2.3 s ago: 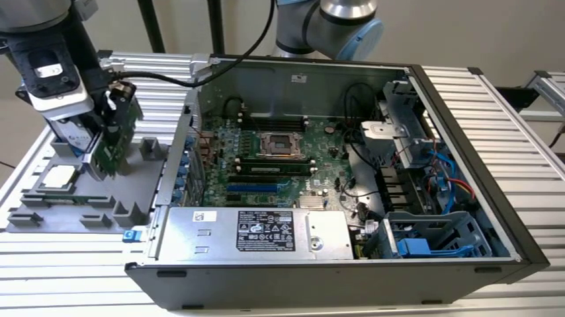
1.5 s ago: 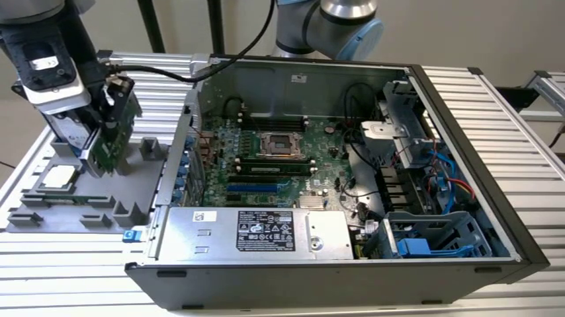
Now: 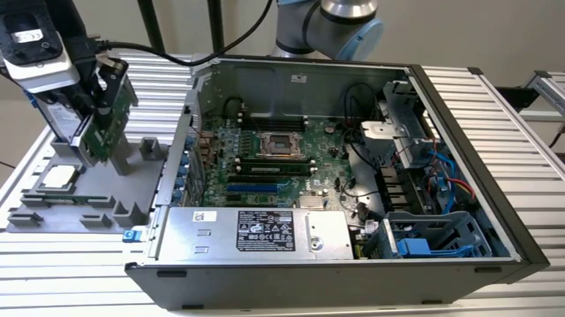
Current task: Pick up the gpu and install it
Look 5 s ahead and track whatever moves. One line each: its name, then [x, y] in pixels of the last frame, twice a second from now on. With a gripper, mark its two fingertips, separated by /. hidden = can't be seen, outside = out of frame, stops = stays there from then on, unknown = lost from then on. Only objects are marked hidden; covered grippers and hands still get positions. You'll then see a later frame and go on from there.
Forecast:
green graphics card: [107, 122] [106, 120] [104, 117] [102, 114] [101, 112] [101, 111] [98, 106] [95, 101] [92, 96] stops
gripper: [98, 124]/[98, 124] [96, 121]/[96, 121] [95, 118]/[95, 118] [93, 115]/[93, 115] [92, 114]/[92, 114] [91, 113]/[91, 113] [89, 108]/[89, 108] [86, 102]/[86, 102] [83, 96]/[83, 96] stops

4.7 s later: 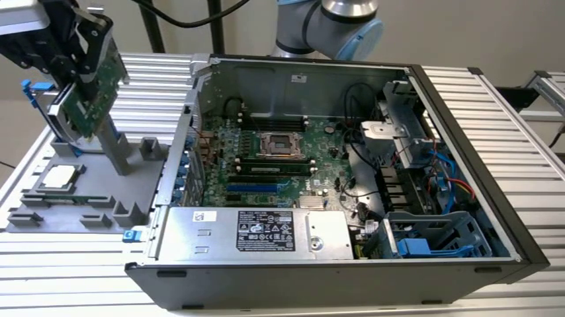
green graphics card: [91, 94] [97, 95] [110, 96] [122, 97] [134, 98] [144, 98] [153, 99] [162, 100] [172, 100] [181, 101] [190, 101]
gripper: [82, 95]/[82, 95] [89, 95]/[89, 95] [103, 95]/[103, 95] [119, 96]/[119, 96] [130, 96]/[130, 96] [140, 96]/[140, 96] [151, 96]/[151, 96] [161, 96]/[161, 96] [171, 97]/[171, 97] [182, 97]/[182, 97] [192, 97]/[192, 97]

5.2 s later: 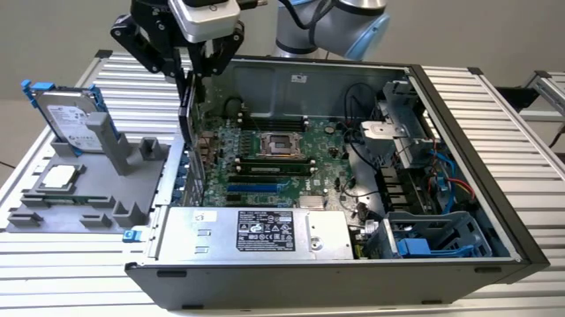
green graphics card: [193, 101] [205, 101] [216, 102] [226, 102] [236, 102] [244, 102] [252, 102] [260, 103] [264, 103] [266, 103] [268, 103]
gripper: [196, 97]/[196, 97] [208, 97]/[208, 97] [218, 97]/[218, 97] [227, 98]/[227, 98] [236, 98]/[236, 98] [244, 98]/[244, 98] [252, 98]/[252, 98] [259, 98]/[259, 98] [264, 98]/[264, 98] stops

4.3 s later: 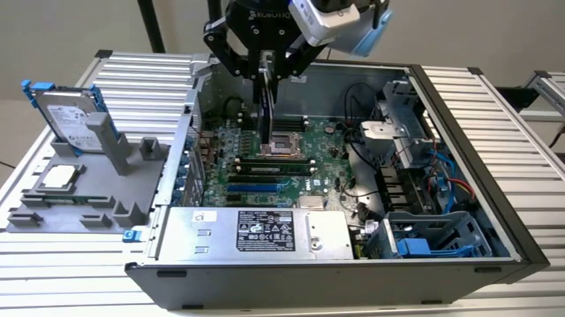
green graphics card: [266, 103] [268, 103] [269, 103] [271, 103] [273, 103] [274, 103] [275, 103] stops
gripper: [264, 98]/[264, 98] [265, 98]/[265, 98] [267, 98]/[267, 98] [270, 98]/[270, 98] [271, 98]/[271, 98] [273, 98]/[273, 98] [274, 98]/[274, 98] stops

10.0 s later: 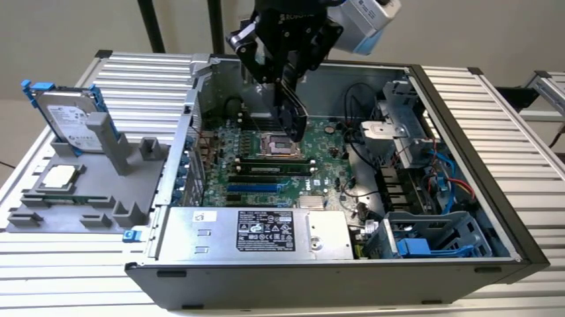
green graphics card: [277, 102] [276, 102] [275, 101] [274, 101] [273, 100] [271, 100] [270, 99] stops

